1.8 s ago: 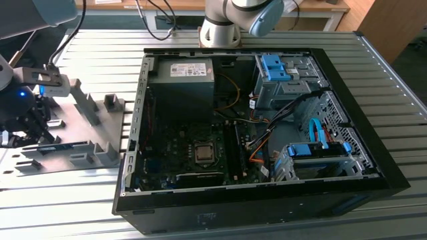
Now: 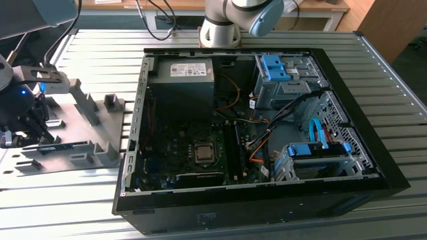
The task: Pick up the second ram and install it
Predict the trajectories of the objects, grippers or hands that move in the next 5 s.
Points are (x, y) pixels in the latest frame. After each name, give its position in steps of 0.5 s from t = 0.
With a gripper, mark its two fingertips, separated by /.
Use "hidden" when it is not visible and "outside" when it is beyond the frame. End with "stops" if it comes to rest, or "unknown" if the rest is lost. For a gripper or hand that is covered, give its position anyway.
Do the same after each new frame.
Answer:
gripper: (49, 146)/(49, 146) (49, 146)/(49, 146) (49, 146)/(49, 146) (50, 143)/(48, 148) (51, 139)/(47, 152) (53, 141)/(49, 154) (56, 142)/(52, 155) (60, 143)/(56, 156) (61, 145)/(57, 157) stops

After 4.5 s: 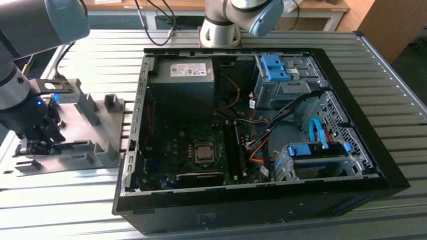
green RAM stick: (57, 147) (57, 146) (57, 146) (57, 146) (57, 146) (56, 146) (54, 143) (51, 141) (49, 138) (46, 137) (44, 135)
gripper: (61, 145)/(57, 157) (61, 147)/(58, 155) (60, 150)/(59, 152) (60, 150)/(59, 152) (60, 150)/(59, 151) (60, 150)/(59, 151) (58, 148)/(57, 150) (55, 145)/(54, 146) (52, 142)/(51, 144) (49, 140)/(49, 142) (48, 139)/(47, 140)

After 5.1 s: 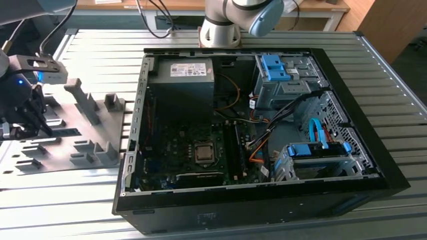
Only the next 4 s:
green RAM stick: (44, 135) (42, 133) (41, 131) (39, 130) (37, 128) (35, 126) (34, 124) (32, 122) (31, 121)
gripper: (48, 138)/(47, 140) (46, 137)/(45, 138) (44, 135)/(43, 137) (42, 133)/(42, 135) (41, 132)/(40, 133) (39, 130)/(39, 132) (37, 128)/(36, 130) (35, 126)/(35, 128) (34, 125)/(33, 127)

